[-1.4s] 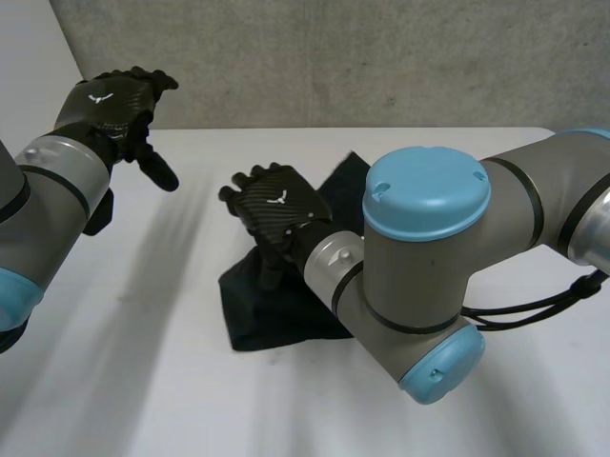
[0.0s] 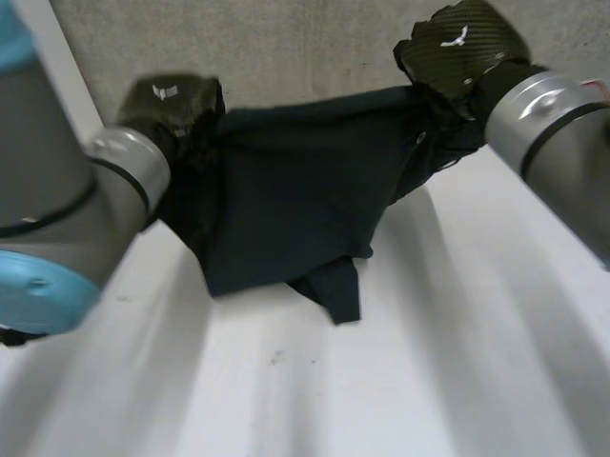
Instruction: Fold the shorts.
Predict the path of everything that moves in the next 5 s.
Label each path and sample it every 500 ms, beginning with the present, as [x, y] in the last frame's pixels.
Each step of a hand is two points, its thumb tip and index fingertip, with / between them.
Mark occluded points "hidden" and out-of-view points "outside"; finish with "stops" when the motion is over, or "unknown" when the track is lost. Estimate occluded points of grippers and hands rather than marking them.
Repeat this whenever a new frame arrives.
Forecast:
dark shorts: [305, 191] [318, 220] [270, 71] [301, 213] [310, 255] stops
left black robot hand: [212, 157]/[219, 124] [234, 231]/[251, 203] outside [214, 243]/[221, 197] [195, 304]/[217, 226] [193, 341]/[212, 273] [191, 346]/[210, 281] [190, 338]/[209, 283] [189, 330]/[208, 285] [190, 339]/[210, 295] [193, 369]/[217, 318]
right black robot hand: [425, 112]/[408, 81] [404, 250]/[389, 228] outside [386, 238]/[372, 203] [425, 285]/[392, 227] [418, 269]/[397, 237] [414, 269]/[397, 244] [427, 265]/[412, 238] [440, 260]/[427, 232] [449, 261]/[436, 231] [450, 267]/[437, 238]

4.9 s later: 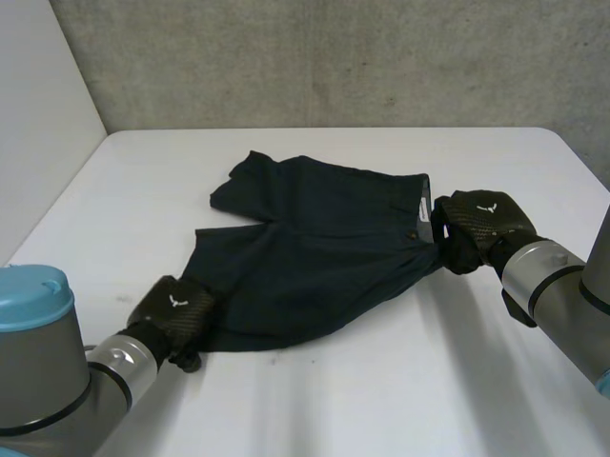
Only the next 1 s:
left black robot hand: [193, 367]/[215, 315] [195, 350]/[215, 307] [194, 333]/[210, 298]

